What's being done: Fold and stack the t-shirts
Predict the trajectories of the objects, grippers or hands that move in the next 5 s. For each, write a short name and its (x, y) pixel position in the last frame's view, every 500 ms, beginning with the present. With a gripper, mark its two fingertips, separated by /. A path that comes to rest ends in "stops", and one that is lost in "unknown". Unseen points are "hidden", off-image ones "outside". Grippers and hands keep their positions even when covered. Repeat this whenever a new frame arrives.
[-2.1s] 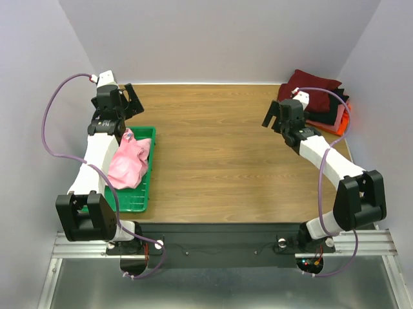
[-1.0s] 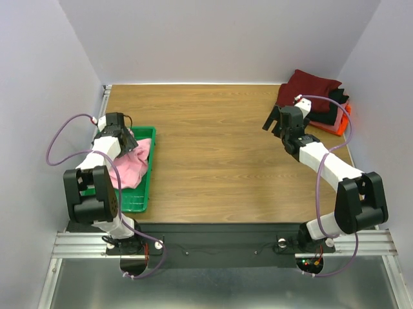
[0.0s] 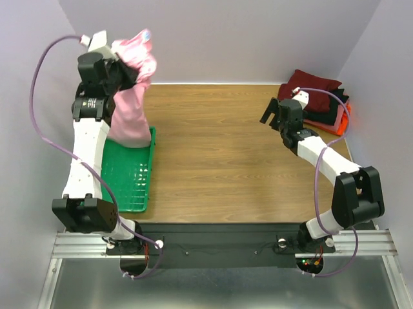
pink t-shirt: (131, 93) (206, 122) (211, 137) (211, 140) (210, 140) (212, 139) (224, 133) (230, 135) stops
robot's left gripper: (137, 72)/(138, 71) (196, 97)/(213, 100) (187, 124)/(205, 125) (178, 136)/(198, 137) (176, 137)/(196, 138) (172, 134)/(191, 135) (174, 129)/(193, 133) (193, 136)/(208, 141) (205, 151)/(212, 153) (207, 151)/(207, 151) (204, 150)/(204, 150)
robot's right gripper: (265, 113)/(285, 121) (276, 109)/(296, 118) (246, 116)/(264, 118) (235, 137)/(253, 139) (232, 147)/(247, 148) (240, 136)/(240, 136) (268, 88)/(268, 88) (259, 98)/(259, 98) (250, 92)/(267, 97) (262, 127)/(277, 131) (273, 127)/(285, 131)

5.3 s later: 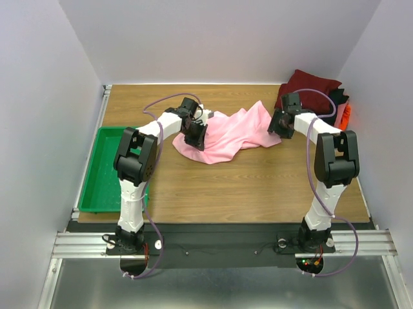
pink t-shirt: (227, 133) (227, 133) (227, 133) (227, 134) (226, 134) (224, 133) (225, 129) (224, 135) (225, 139) stops
robot's left gripper: (203, 150)/(203, 150) (203, 149)/(203, 149) (203, 149)/(203, 149) (202, 149)/(202, 150) (200, 150)/(201, 150) (197, 148)/(198, 148) (187, 108)/(188, 108) (172, 115)/(185, 115) (185, 149)/(199, 154) (188, 170)/(201, 174) (189, 170)/(201, 174)
robot's right gripper: (270, 132)/(281, 136) (270, 136)/(281, 140) (269, 136)/(283, 140) (267, 126)/(283, 130) (267, 136)/(280, 140) (270, 141)/(270, 141) (305, 93)/(305, 93) (289, 109)/(289, 109) (288, 113)/(288, 113) (283, 112)/(283, 112) (285, 119)/(285, 119)

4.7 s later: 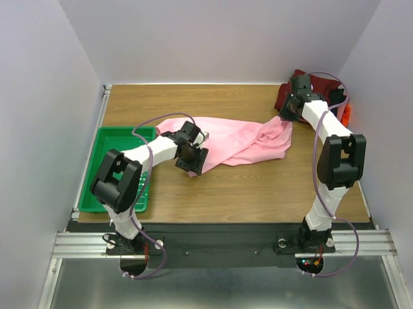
pink t-shirt: (226, 142) (226, 141) (231, 135) (238, 117) (245, 88) (262, 95) (257, 120) (257, 94) (273, 89) (282, 122) (254, 151)
robot's left gripper: (189, 170)/(202, 174) (190, 170)/(196, 171) (192, 158)/(192, 158) (179, 71)/(179, 71) (177, 60)/(177, 60) (168, 53)/(168, 53) (180, 69)/(180, 69) (179, 69)/(179, 69) (175, 66)/(175, 66) (172, 89)/(172, 89) (179, 106)/(176, 94)
robot's right gripper: (283, 118)/(283, 118) (285, 118)/(285, 118) (288, 112)/(288, 112) (310, 73)/(310, 73) (339, 46)/(339, 46) outside (340, 28)/(340, 28) (320, 38)/(320, 38) (390, 20)/(390, 20) outside (278, 69)/(290, 73)

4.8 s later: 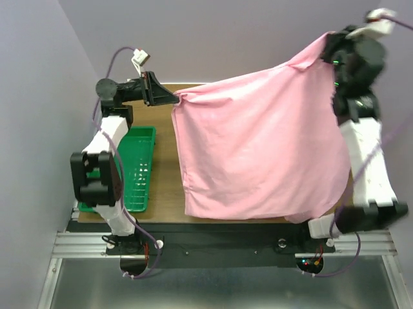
pink t-shirt: (261, 142) (242, 165) (242, 165) (242, 165) (239, 164) (226, 155) (218, 140) (216, 138) (216, 138) (216, 137) (216, 133)
robot's left gripper: (179, 98)/(178, 98) (166, 102)/(162, 89) (180, 81)/(193, 79) (196, 126)/(212, 125) (197, 139)/(213, 136) (184, 129)/(199, 123) (175, 116)/(190, 112) (166, 99)/(183, 95) (176, 118)/(194, 116) (177, 129)/(195, 127) (181, 115)/(197, 113)
robot's right gripper: (329, 32)/(329, 32) (261, 94)/(277, 99) (269, 98)/(287, 101) (265, 126)/(283, 129) (254, 134)/(271, 137) (242, 127)/(259, 130) (234, 113)/(249, 116) (230, 109)/(245, 112) (232, 101)/(248, 104) (233, 119)/(249, 121) (233, 115)/(249, 118)

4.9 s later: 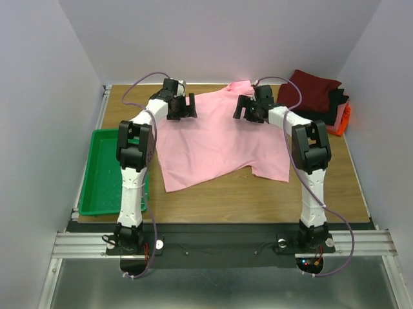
pink t-shirt: (216, 134) (216, 128) stops
robot's left gripper: (180, 118)/(197, 116) (182, 107)/(199, 106) (163, 89)/(183, 88) (160, 113)/(181, 109) (164, 123)/(186, 121) (162, 124)/(183, 122) (161, 127)/(182, 126) (156, 151)/(177, 150) (161, 167)/(177, 166) (165, 172)/(175, 172) (171, 173)/(172, 173)
robot's right gripper: (233, 117)/(249, 119) (231, 106)/(247, 109) (237, 105)/(255, 107) (260, 149)/(280, 155) (271, 156)/(289, 165) (276, 160)/(289, 167) (280, 163)/(286, 167) (284, 162)/(284, 162) stops

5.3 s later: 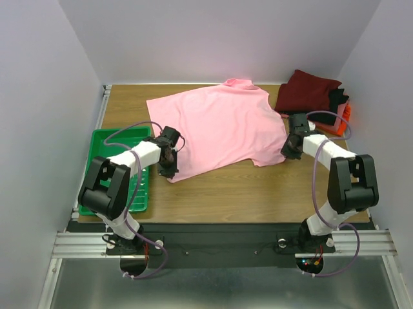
pink t-shirt: (216, 128) (222, 131) (225, 135) (224, 131) (223, 127) (222, 126) stops
robot's left gripper: (172, 177)/(172, 177) (177, 179)/(177, 179) (178, 183)/(178, 183) (174, 169)/(174, 169) (171, 161)/(171, 161) (169, 157)/(169, 157) (166, 152)/(166, 152) (154, 116)/(169, 109) (195, 129)/(211, 128) (214, 134)/(228, 137) (217, 140)/(231, 144)
robot's right gripper: (287, 156)/(287, 156) (303, 148)/(303, 148) (299, 151)/(299, 151) (286, 132)/(286, 132) (277, 114)/(277, 114) (273, 113)/(273, 113) (270, 108)/(270, 109) (263, 100)/(275, 105) (245, 123)/(257, 127) (239, 125)/(250, 129) (238, 125)/(248, 129)

